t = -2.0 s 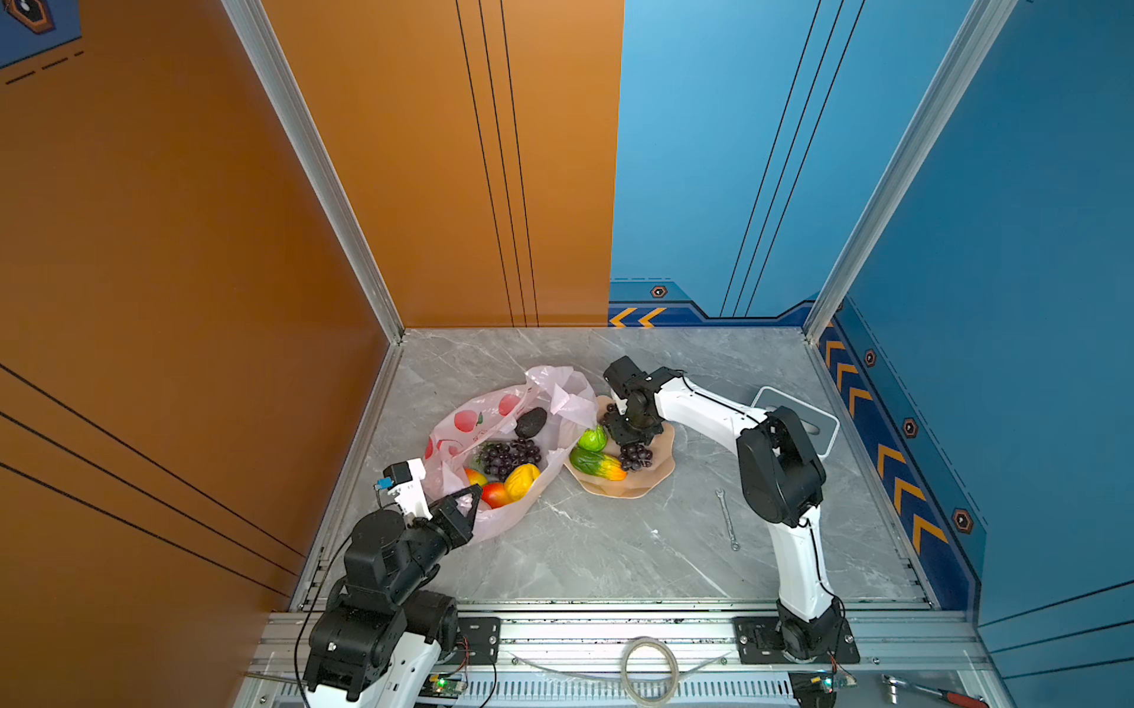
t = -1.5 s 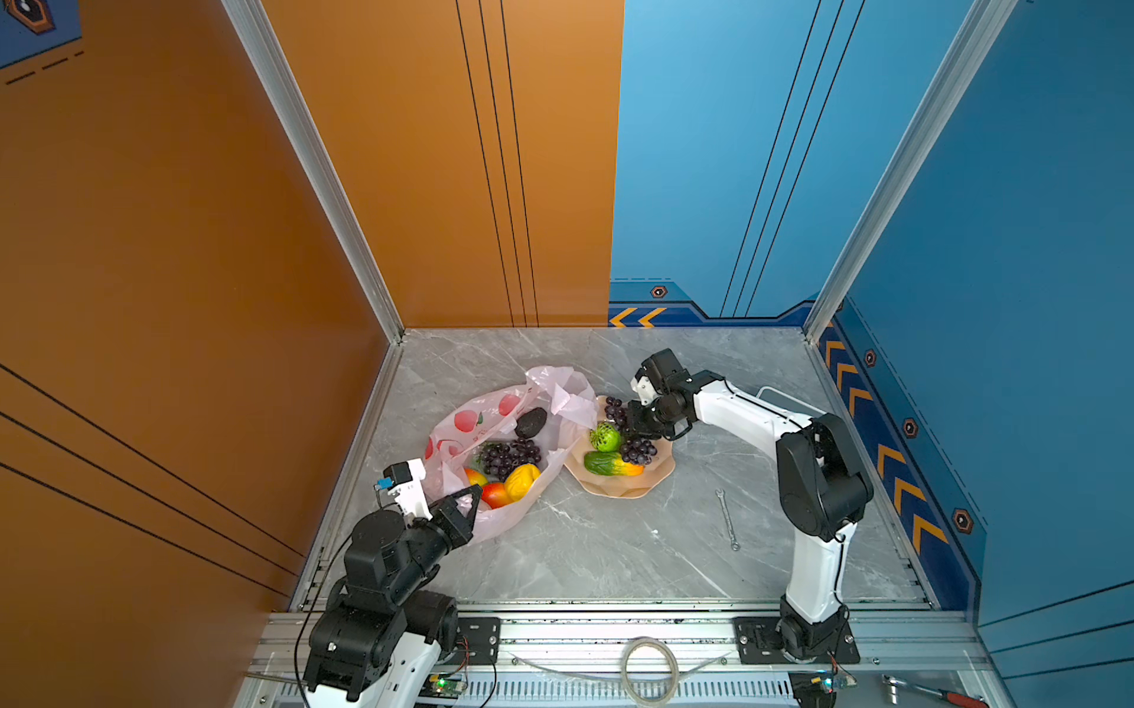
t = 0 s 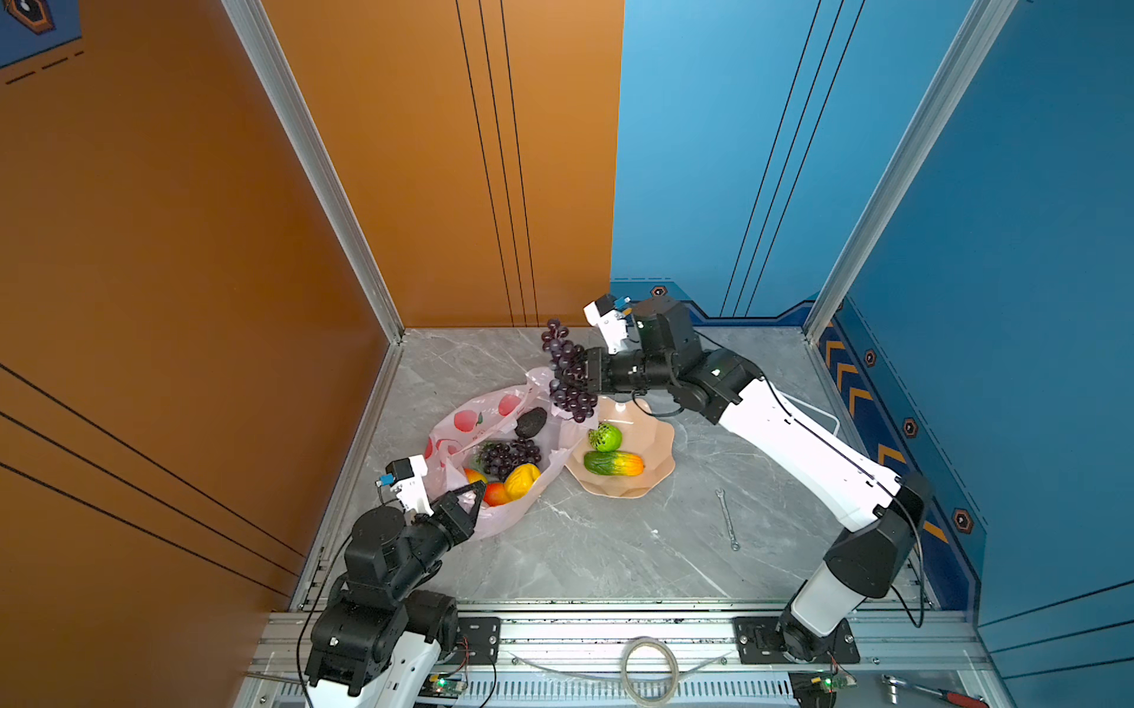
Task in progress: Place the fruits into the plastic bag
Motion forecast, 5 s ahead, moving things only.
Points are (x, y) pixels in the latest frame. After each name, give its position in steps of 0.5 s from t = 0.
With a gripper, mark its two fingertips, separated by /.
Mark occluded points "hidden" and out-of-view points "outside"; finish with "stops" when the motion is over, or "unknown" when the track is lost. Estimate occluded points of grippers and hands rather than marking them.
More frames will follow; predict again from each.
bunch of dark purple grapes: (569, 373) (531, 413) (511, 436) (502, 450) (494, 464) (493, 469) stops
robot's right gripper: (558, 374)/(564, 375) (513, 417)/(521, 416) (514, 447)/(522, 446) (517, 450)/(525, 450) (492, 469)/(500, 465) (497, 484)/(504, 480) (509, 474)/(516, 468) (504, 468)/(529, 451) (496, 450)/(529, 432) (510, 418)/(546, 404) (638, 400)/(678, 407)

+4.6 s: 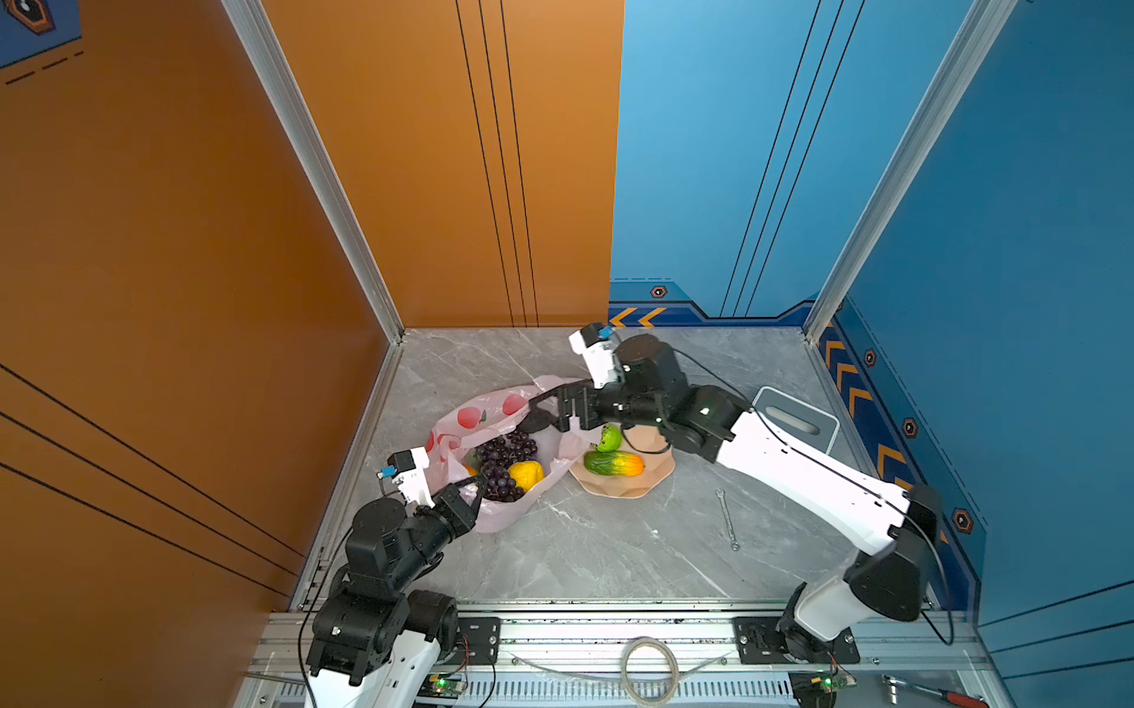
round green fruit: (608, 437) (608, 437) (608, 437) (608, 437) (608, 438) (608, 439) (608, 439) (610, 439) (617, 431) (629, 406) (633, 372)
robot's right gripper: (533, 403)/(570, 393) (644, 412)/(687, 418) (634, 449)/(677, 448) (611, 451)/(654, 446) (597, 442)/(638, 437) (593, 441)/(632, 436) (592, 438)/(627, 434) (596, 437)/(621, 435) (602, 425)/(627, 424) (625, 407)/(643, 419) (626, 357)/(627, 376)

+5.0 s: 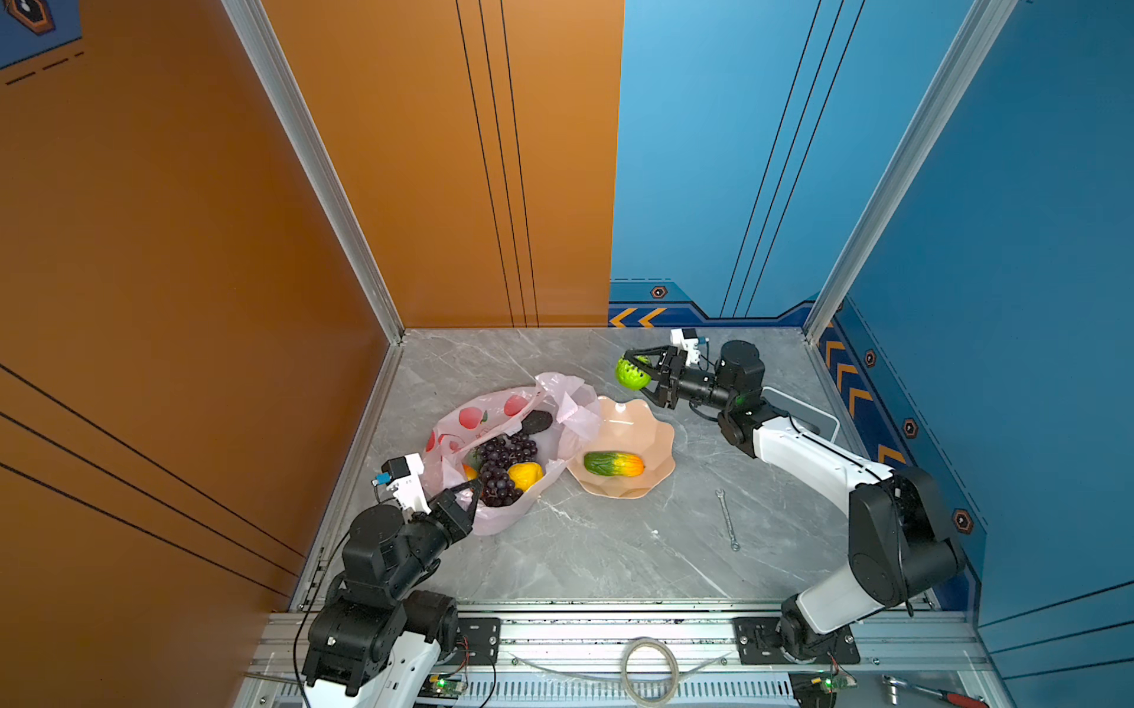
round green fruit: (633, 372) (581, 380) (542, 414) (525, 442) hidden hidden hidden hidden hidden hidden (521, 430)
robot's right gripper: (626, 357)/(627, 376) (569, 362)/(565, 382) (536, 399)/(540, 417) (509, 438)/(530, 437) (514, 466)/(537, 452) (516, 442)/(540, 429) (498, 430)/(522, 417) (501, 431)/(526, 418) (502, 443)/(538, 424) (493, 425)/(538, 399) (587, 442)/(634, 417)

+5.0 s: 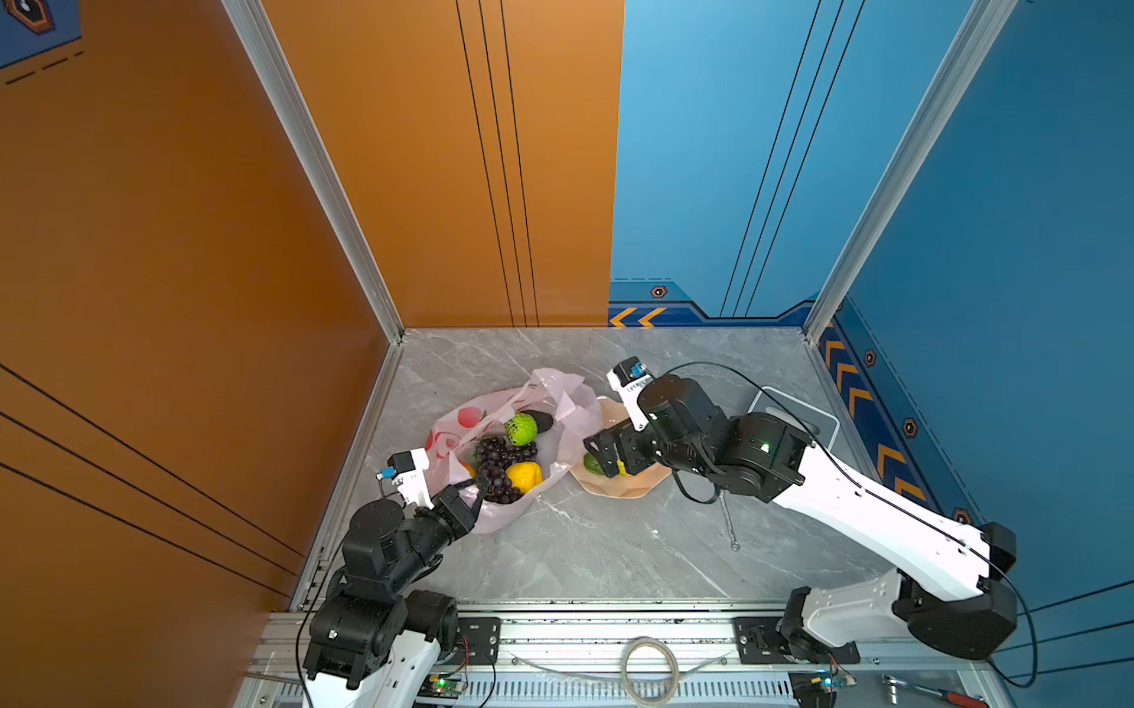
green and orange papaya: (613, 464) (613, 464) (613, 464) (613, 464) (617, 462) (620, 459) (624, 455) (624, 454) (624, 448) (625, 439) (634, 423)
robot's right gripper: (587, 442)/(634, 417) (623, 447)/(667, 429) (607, 463)/(644, 439) (606, 469)/(640, 444) (608, 470)/(640, 446) (612, 464)/(640, 446) (611, 461)/(637, 446) (612, 461)/(635, 447) (615, 456)/(632, 446) (618, 442)/(633, 436) (632, 433)/(647, 431)

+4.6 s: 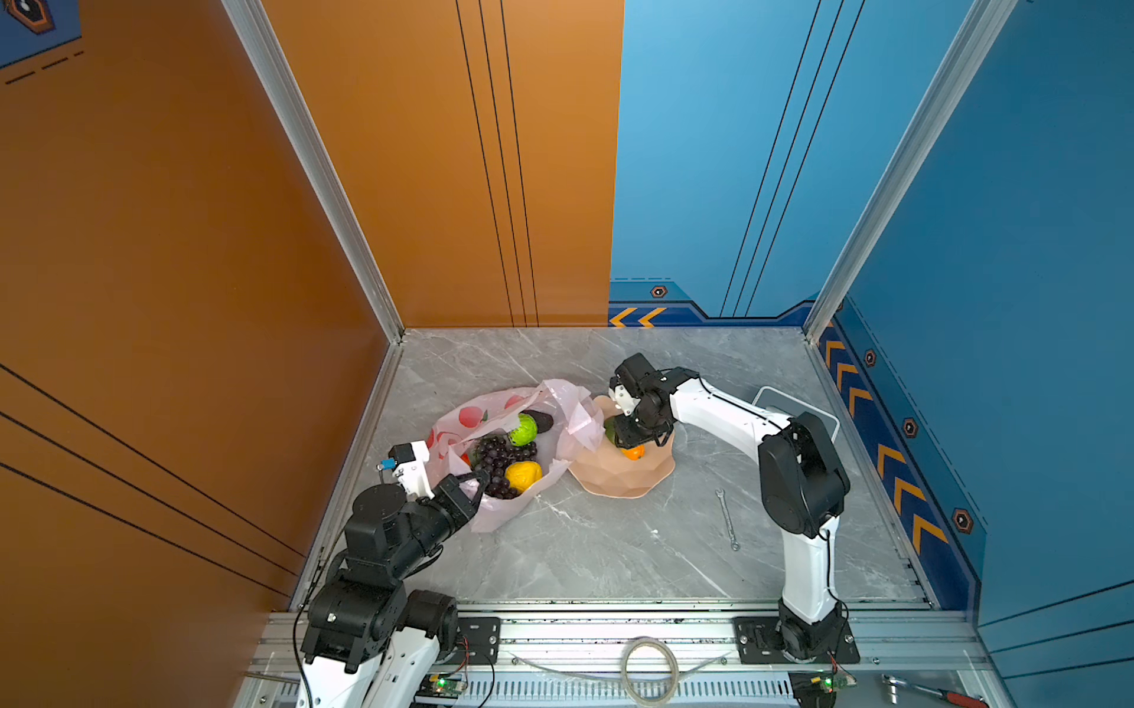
green and orange papaya: (626, 439) (635, 421) (615, 422) (565, 438) (524, 450) (509, 453) (508, 448) (505, 449) stops
robot's right gripper: (619, 443)/(634, 438) (633, 430)/(648, 428) (621, 417)/(632, 417) (553, 450)/(564, 451) (519, 450)/(532, 454) (498, 449)/(511, 454) (502, 446)/(516, 450) (498, 443)/(515, 446) (493, 450)/(521, 451) (484, 446)/(522, 440) (534, 449)/(577, 437)

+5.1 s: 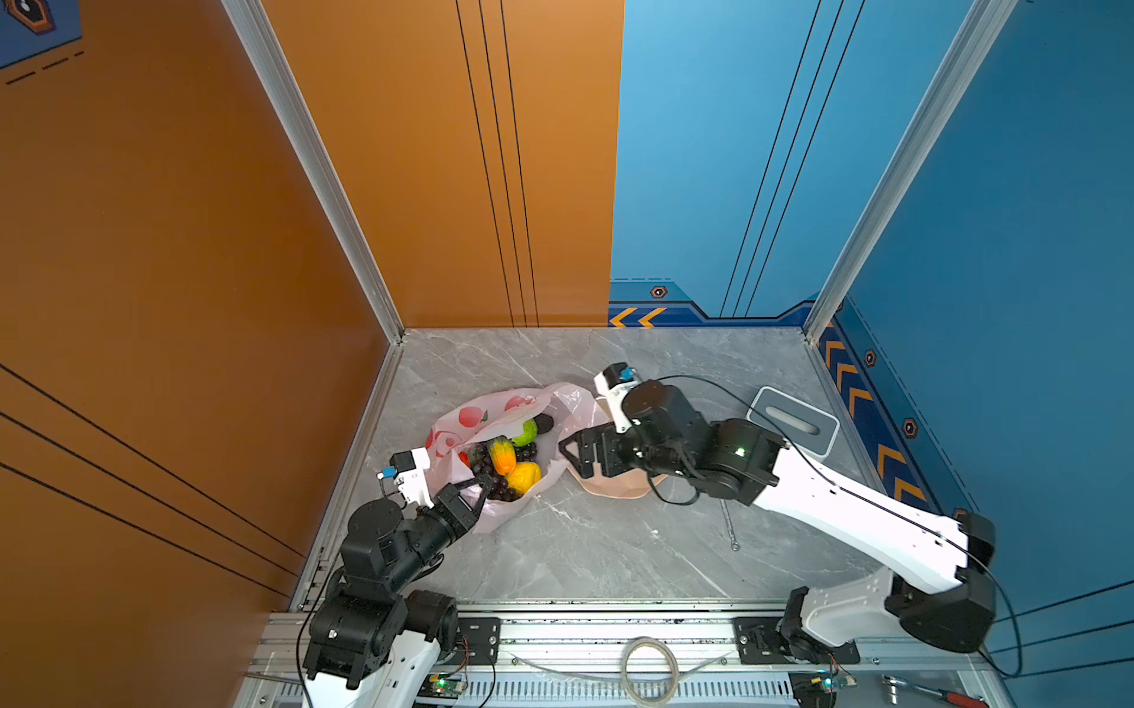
round green fruit: (523, 432) (523, 432) (523, 432) (523, 432) (523, 432) (522, 431) (512, 427) hidden hidden (519, 411) (519, 409)
pink plastic bag: (508, 450) (508, 450) (508, 450) (508, 450) (508, 450) (506, 446) (491, 430) (481, 446) (487, 427) (502, 449) (509, 442)
robot's left gripper: (490, 478)/(490, 477) (490, 478)/(490, 478) (490, 479)/(491, 479) (491, 478)/(491, 478) (491, 479)/(491, 479) (491, 477)/(491, 477) (471, 405)/(472, 404) (447, 359)/(447, 359) (455, 367)/(455, 367) (480, 432)/(494, 423) (423, 454)/(466, 436)
robot's right gripper: (563, 446)/(608, 432) (652, 440)/(699, 436) (618, 477)/(659, 462) (581, 455)/(621, 436) (570, 438)/(604, 425) (583, 420)/(585, 420) (537, 346)/(538, 345) (516, 327)/(518, 327) (513, 316)/(514, 316) (525, 378)/(553, 374) (592, 354)/(634, 350)

